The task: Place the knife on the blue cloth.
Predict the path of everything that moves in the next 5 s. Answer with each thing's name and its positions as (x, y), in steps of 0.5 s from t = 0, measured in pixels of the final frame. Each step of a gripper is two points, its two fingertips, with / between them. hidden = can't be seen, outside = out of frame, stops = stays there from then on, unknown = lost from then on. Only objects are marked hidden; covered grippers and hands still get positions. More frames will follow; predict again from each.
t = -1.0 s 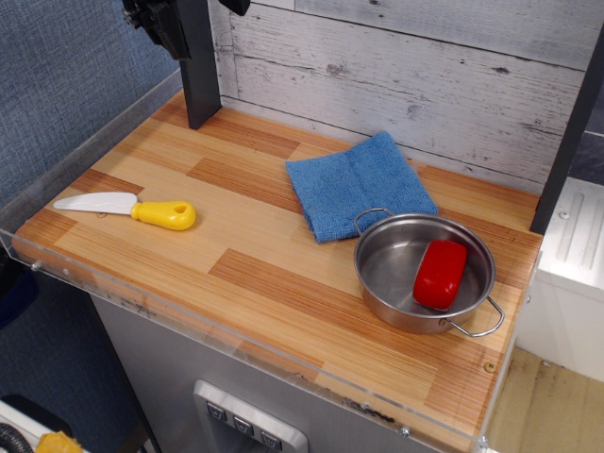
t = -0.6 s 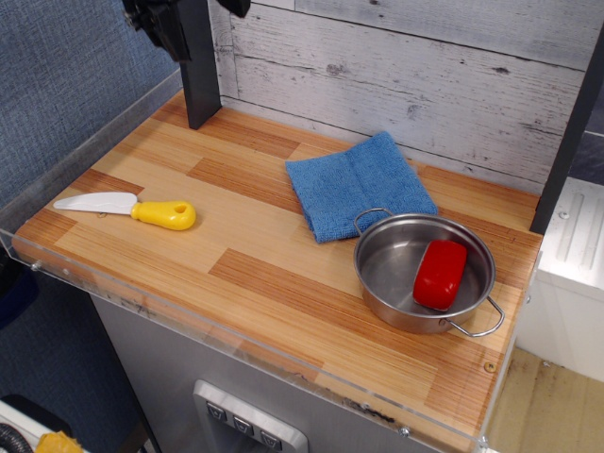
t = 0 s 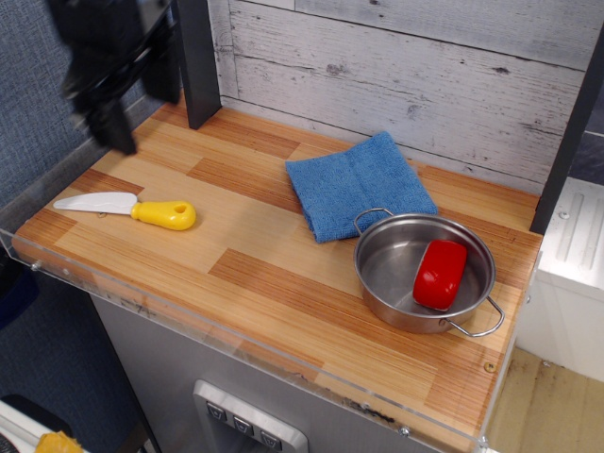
toy knife with yellow handle: (129, 209) (129, 209) (129, 209) (130, 208) (133, 206) (141, 187) (148, 168) (229, 149) (310, 129) (340, 159) (348, 174)
black robot gripper: (127, 153)/(171, 102) (122, 195)/(161, 145) (128, 229)/(164, 182) (147, 235)/(178, 196) (154, 232)/(174, 204) (162, 213)/(181, 185) (170, 194)/(188, 166) (250, 176)/(268, 149) (329, 158)/(347, 131) (359, 188)/(378, 163) (364, 206)/(385, 179)

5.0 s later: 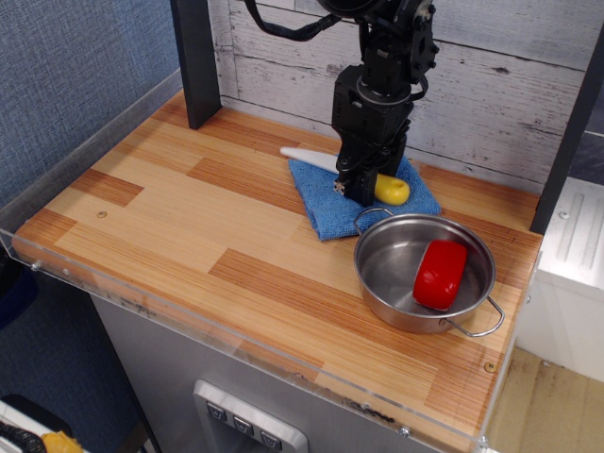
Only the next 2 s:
black robot gripper: (364, 206)/(385, 179) (355, 201)/(391, 169) (339, 159)/(377, 121) (299, 112)/(338, 67) (295, 107)/(334, 60)

